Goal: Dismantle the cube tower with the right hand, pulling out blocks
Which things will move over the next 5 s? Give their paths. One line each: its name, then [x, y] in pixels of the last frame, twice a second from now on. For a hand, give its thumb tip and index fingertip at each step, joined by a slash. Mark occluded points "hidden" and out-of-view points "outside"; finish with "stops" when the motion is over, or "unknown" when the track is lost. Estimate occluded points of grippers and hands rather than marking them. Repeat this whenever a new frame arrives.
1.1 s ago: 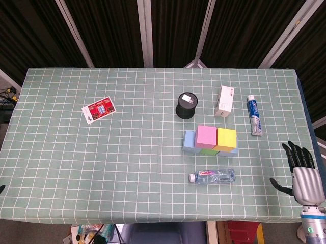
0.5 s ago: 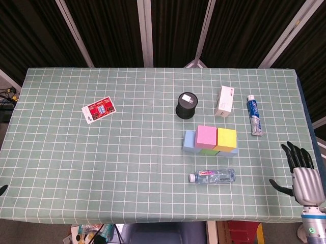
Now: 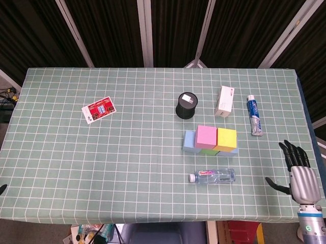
light blue cube: [227, 146] [227, 146] [227, 146] [227, 146] [228, 143] [250, 128] [264, 131] [267, 141] [261, 147] stops
yellow cube: [225, 140] [225, 140] [225, 140] [225, 140] [224, 139] [229, 127] [208, 126] stops
right robot hand: [266, 178]/[279, 143] [249, 167]/[262, 133] [235, 159]/[247, 127] [225, 156]/[235, 126] [223, 150]/[231, 125] [240, 136]/[254, 111] [256, 137]/[270, 113] [259, 147]/[273, 123] [255, 158]/[267, 128] [239, 158]/[251, 125] [218, 158]/[227, 125]

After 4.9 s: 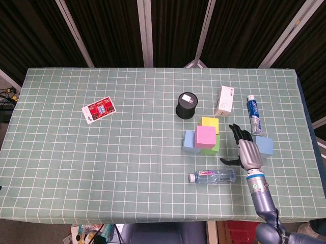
yellow cube: [209, 127] [209, 127] [209, 127] [209, 126] [209, 126] [206, 126] [213, 120] [224, 121] stops
pink cube: [205, 137] [205, 137] [205, 137] [206, 136] [207, 137] [206, 138] [191, 133] [177, 141] [171, 156] stops
green cube: [210, 144] [210, 144] [210, 144] [211, 142] [211, 142] [210, 143] [216, 137] [243, 131] [249, 137] [239, 144] [230, 145]
right robot hand: [221, 159]/[229, 125] [208, 155]/[217, 123] [208, 152]/[219, 121] [212, 150]/[223, 119] [212, 152]/[222, 120] [208, 152]/[215, 122] [212, 145]/[219, 124] [238, 138]/[249, 120] [244, 144]/[254, 126] [234, 152]/[243, 133] [231, 154]/[240, 129]

